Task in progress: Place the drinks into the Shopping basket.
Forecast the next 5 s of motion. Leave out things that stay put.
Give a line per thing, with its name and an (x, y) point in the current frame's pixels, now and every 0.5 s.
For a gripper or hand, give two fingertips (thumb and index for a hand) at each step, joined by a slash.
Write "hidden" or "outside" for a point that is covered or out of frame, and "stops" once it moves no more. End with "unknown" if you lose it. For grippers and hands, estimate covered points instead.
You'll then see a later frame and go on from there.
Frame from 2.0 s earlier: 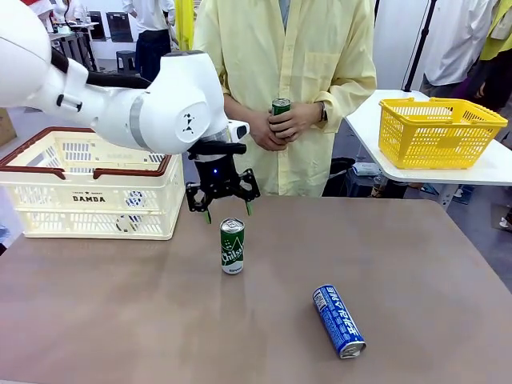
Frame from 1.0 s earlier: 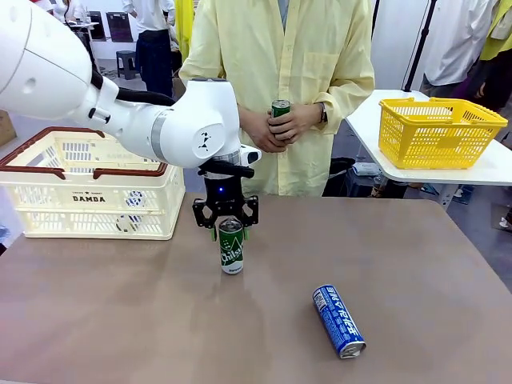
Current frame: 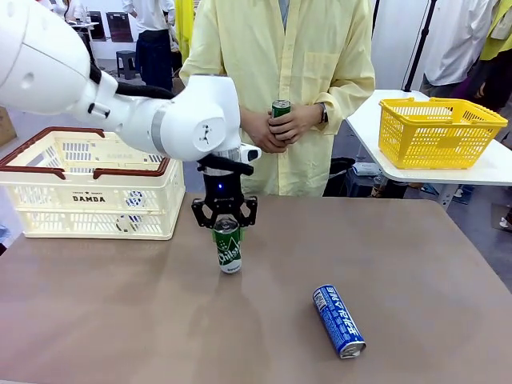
green soda can: (228, 246) (193, 206) (159, 167) (130, 130) (100, 94) (74, 120) (90, 169) (98, 186) (107, 200) (110, 211) (110, 213)
robot's left gripper: (240, 239)/(218, 239) (207, 187)/(181, 190) (191, 178)/(163, 181) (177, 157)/(149, 161) (109, 85)/(82, 90) (84, 112)/(59, 117) (98, 162)/(76, 168) (109, 179)/(87, 185) (112, 179)/(85, 186) (109, 152)/(73, 162) (105, 97)/(63, 118)

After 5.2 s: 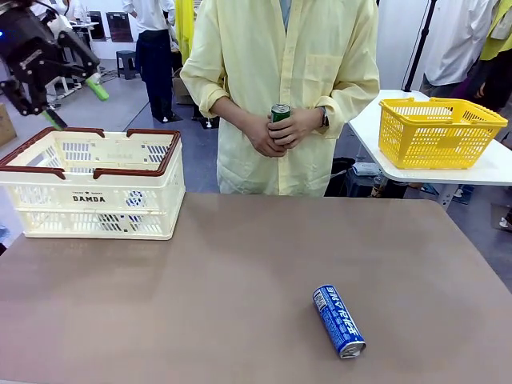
green soda can: (281, 126) (281, 126) (282, 126) (283, 126) (285, 126) (287, 124) (287, 132) (274, 205) (266, 304) (264, 318) (266, 319)
hand on the left: (274, 126)/(286, 149) (274, 126)/(286, 150) (276, 126)/(288, 149) (276, 125)/(289, 149) (277, 123)/(290, 149) (279, 119)/(289, 146) (285, 122)/(280, 147) (288, 199)/(263, 211) (288, 293)/(248, 304) (287, 310)/(240, 315) (292, 305)/(238, 313)
hand on the right: (286, 112)/(267, 126) (286, 113)/(268, 126) (287, 113)/(269, 126) (290, 113)/(274, 127) (294, 113)/(280, 128) (298, 111)/(283, 126) (306, 121)/(291, 136) (319, 184)/(318, 198) (328, 193)/(335, 204) (323, 194)/(330, 205) (322, 194)/(329, 204)
robot's left gripper: (101, 104)/(64, 131) outside/(14, 167) outside outside outside outside/(5, 164) (234, 170)/(196, 194) (324, 253)/(273, 258) (214, 177)/(183, 210) outside outside

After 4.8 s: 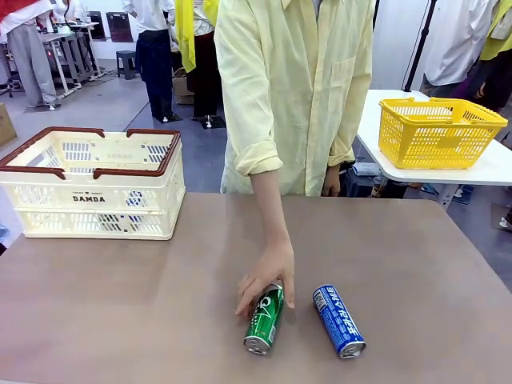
hand on the left: (291, 308)/(236, 314) (294, 301)/(240, 311) (294, 294)/(241, 305) (251, 251)/(218, 262) (208, 208)/(195, 219) outside outside outside outside outside outside
hand on the right: (323, 194)/(330, 205) (321, 194)/(327, 204) (319, 194)/(325, 204) (306, 194)/(312, 205) (293, 194)/(299, 205) (293, 194)/(298, 206) outside outside outside outside outside
robot's left gripper: outside (58, 153)/(30, 203) (219, 199)/(174, 222) (81, 160)/(50, 203) (30, 148)/(6, 200) (232, 209)/(191, 244) (355, 238)/(308, 261) (374, 262)/(324, 279) (368, 292)/(318, 299) (372, 312)/(324, 314) (369, 330)/(323, 328)

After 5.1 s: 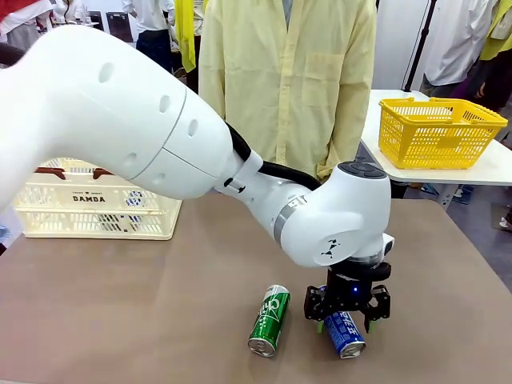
blue drink can: (338, 321) (340, 321) (340, 322) (343, 313) (326, 274) (312, 280) (238, 214) (144, 130) (88, 134) (104, 133) (112, 126)
hand on the right: outside (304, 0)/(308, 0) (308, 0)/(312, 0) outside outside (346, 132)/(344, 146) (341, 166)/(343, 179) (332, 196)/(338, 207) stops
robot's left gripper: (369, 330)/(323, 329) (362, 330)/(321, 330) (353, 333)/(328, 333) (356, 322)/(331, 322) (345, 280)/(313, 277) (329, 285)/(297, 280) (299, 226)/(270, 225) (172, 136)/(148, 138) (105, 139)/(80, 143) (119, 136)/(95, 139) (131, 133)/(111, 133)

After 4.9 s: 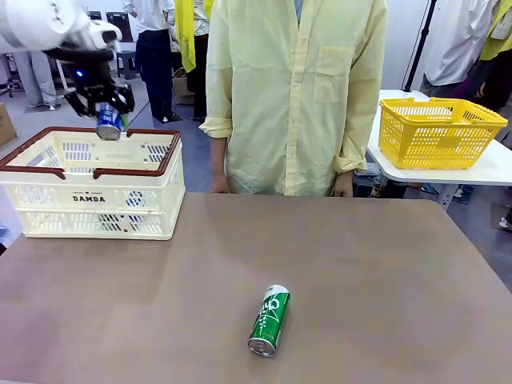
blue drink can: (110, 120) (123, 148) (132, 170) (136, 185) (139, 200) stops
robot's left gripper: (124, 124)/(104, 126) (139, 158)/(121, 158) (151, 179)/(134, 179) (155, 188)/(137, 188) (159, 179)/(129, 179) (143, 142)/(111, 144) (75, 119)/(58, 131) outside outside outside outside

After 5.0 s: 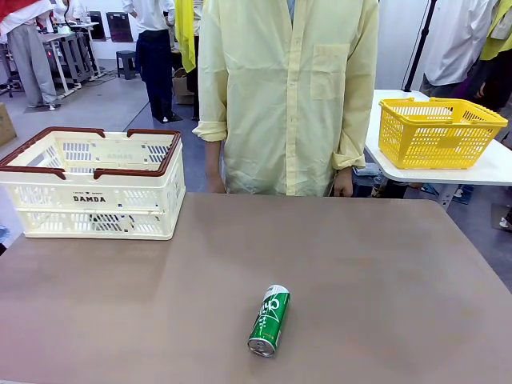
hand on the right: (334, 194)/(341, 206) (334, 194)/(340, 206) (336, 195)/(343, 206) (341, 196)/(347, 207) (346, 196)/(352, 208) (352, 197)/(357, 208) (354, 197)/(360, 208) (350, 198)/(355, 209) (336, 200)/(341, 212) (318, 203)/(323, 216) (307, 205)/(312, 218)
robot's left gripper: outside (133, 109)/(97, 129) (266, 223)/(224, 218) (299, 292)/(254, 287) (302, 291)/(257, 287) (291, 305)/(246, 302) (296, 313)/(252, 308) (293, 326)/(257, 303) (286, 329)/(250, 307) (286, 333)/(256, 317) (280, 328)/(261, 319)

